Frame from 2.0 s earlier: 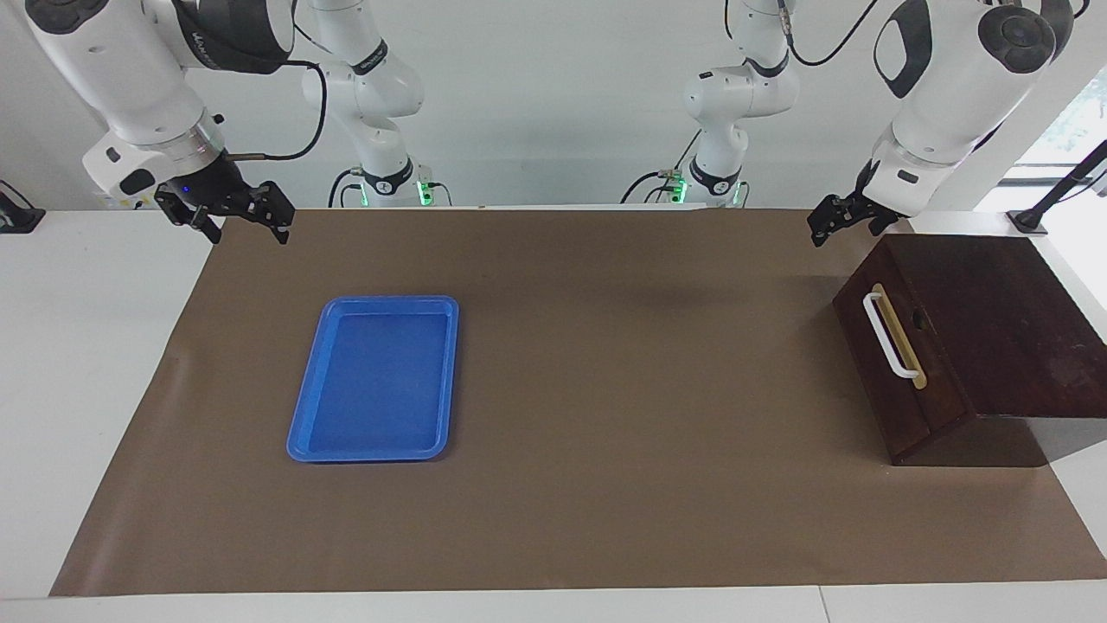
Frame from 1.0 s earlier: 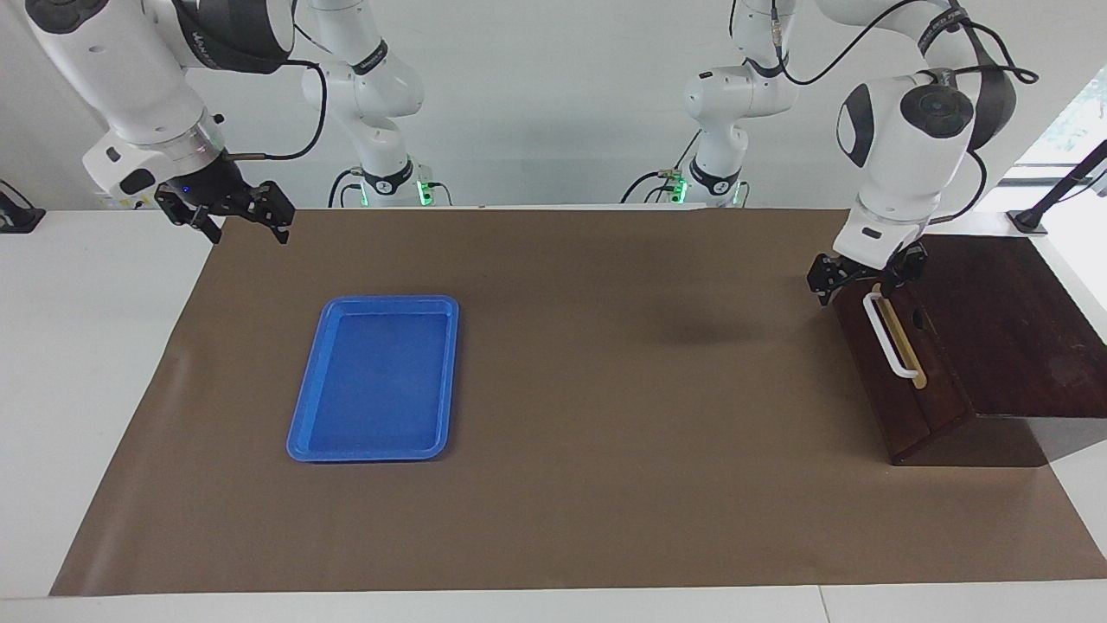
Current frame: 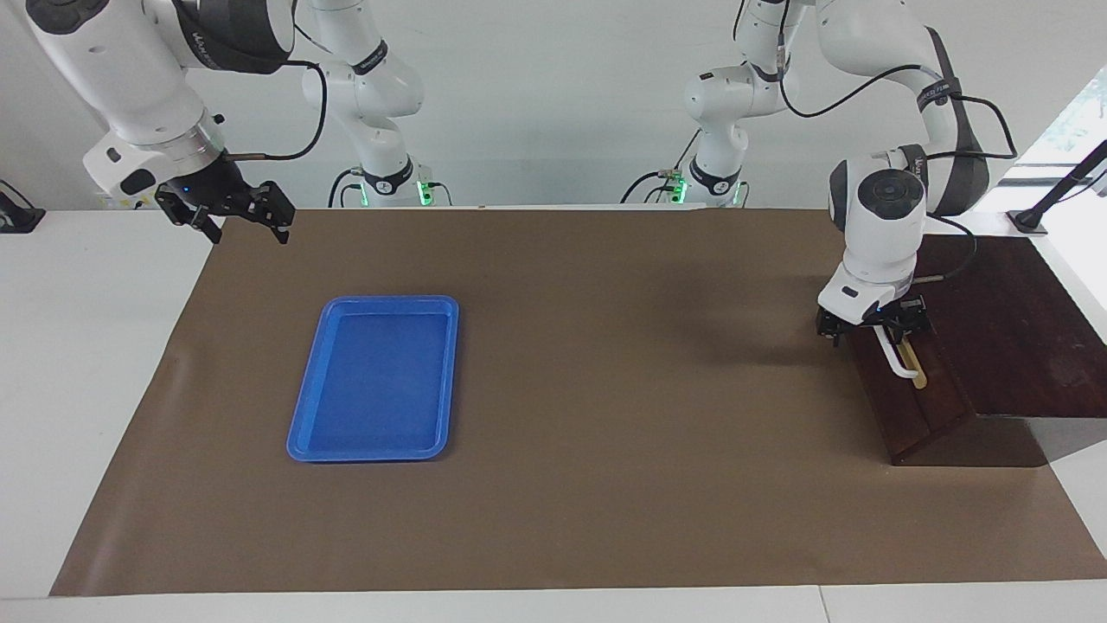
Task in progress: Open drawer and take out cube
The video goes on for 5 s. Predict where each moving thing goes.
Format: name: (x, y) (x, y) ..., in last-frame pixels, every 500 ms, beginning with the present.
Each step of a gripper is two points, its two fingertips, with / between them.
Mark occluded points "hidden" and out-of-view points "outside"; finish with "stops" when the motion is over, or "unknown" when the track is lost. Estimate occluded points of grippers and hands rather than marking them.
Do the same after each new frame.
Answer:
yellow cube: hidden hidden (844, 322) (844, 322) (844, 322) (844, 322) (846, 322) (853, 309) (778, 303) (668, 312) (610, 310)
wooden drawer with white handle: (962, 341) (936, 341) (879, 343) stops
robot's left gripper: (839, 343)/(896, 339) (826, 348)/(882, 346) (742, 344)/(796, 345) (734, 333)/(789, 330) (866, 325)/(916, 309) (847, 341)/(888, 321) (837, 335)/(865, 321) (849, 326)/(873, 314) (802, 318)/(816, 297) (671, 327)/(669, 302) (621, 322)/(612, 299)
robot's right gripper: (219, 238)/(282, 239) (219, 238)/(282, 239) (220, 238)/(282, 239) (220, 238)/(282, 239) (220, 238)/(283, 239) (221, 240)/(284, 239) (243, 249)/(302, 250) (358, 249)/(401, 265) (442, 279)/(476, 305) (455, 282)/(486, 310) (502, 298)/(522, 330)

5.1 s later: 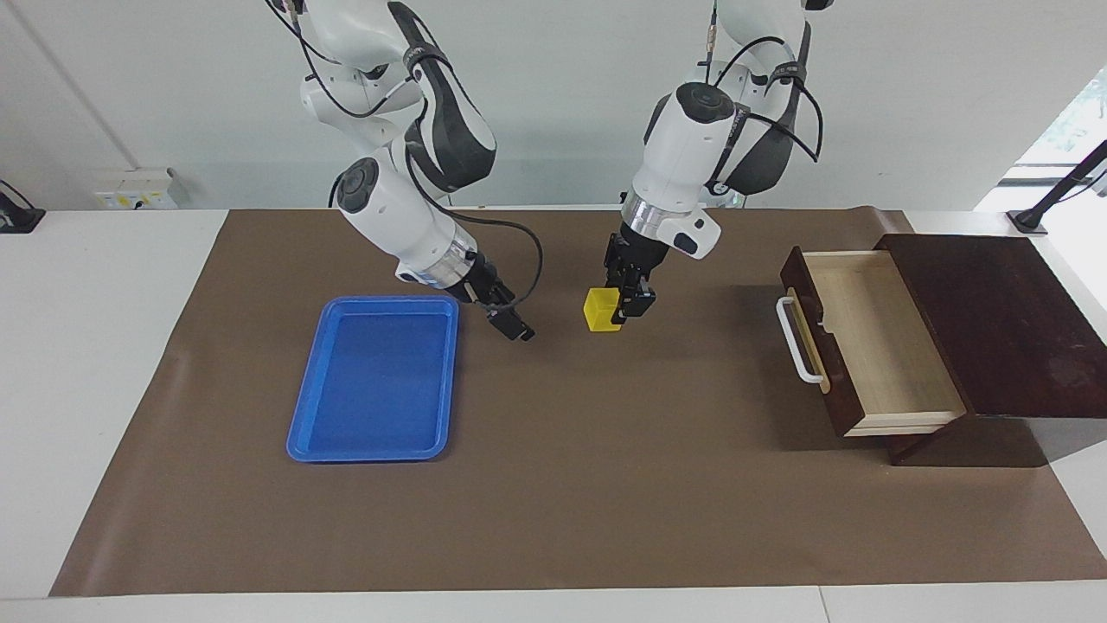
yellow cube: (604, 310) (566, 303) (570, 307) (573, 309) (577, 310) (579, 308) (578, 305) (514, 329) (413, 369) (411, 389) (413, 393)
wooden drawer with white handle: (879, 343) (879, 343) (879, 343) (879, 343) (879, 343) (879, 343) (879, 343) (880, 343) (888, 343) (931, 342) (962, 341)
robot's left gripper: (619, 323)/(610, 300) (578, 317)/(569, 295) (581, 320)/(572, 299) (584, 321)/(574, 300) (590, 324)/(580, 303) (590, 321)/(580, 299) (604, 328)/(586, 291) (735, 350)/(713, 309) (835, 352)/(812, 310) (901, 347)/(878, 304) (919, 345)/(899, 302)
robot's right gripper: (510, 301)/(528, 334) (556, 311)/(572, 348) (562, 311)/(578, 347) (562, 312)/(578, 347) (569, 317)/(579, 338) (569, 314)/(578, 335) (568, 311)/(578, 332) (510, 333)/(514, 357) (414, 371)/(410, 398) (416, 392)/(413, 417) (417, 394)/(417, 418)

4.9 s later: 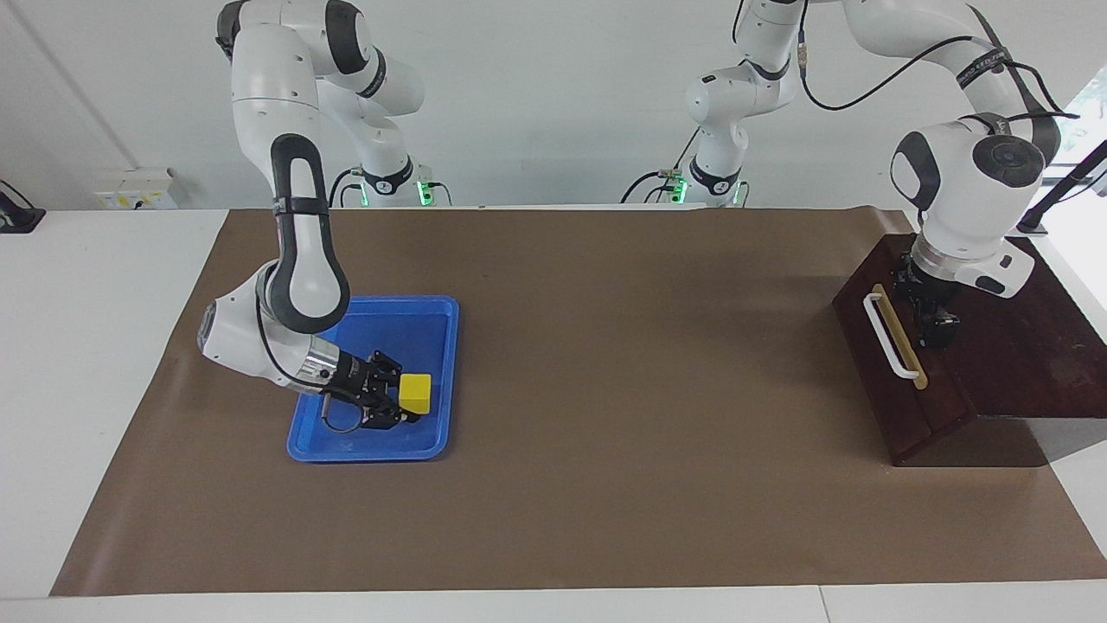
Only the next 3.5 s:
robot's left gripper: (920, 345)/(899, 302) (901, 336)/(907, 294) (826, 277)/(870, 258) (783, 262)/(833, 251) (792, 266)/(842, 255) (796, 261)/(846, 249) (803, 249)/(853, 236) (810, 243)/(860, 230)
robot's right gripper: (417, 394)/(417, 418) (415, 397)/(414, 422) (410, 388)/(407, 430) (409, 388)/(407, 430) (406, 360)/(403, 404) (344, 282)/(370, 311) (250, 246)/(312, 245) (254, 259)/(315, 252)

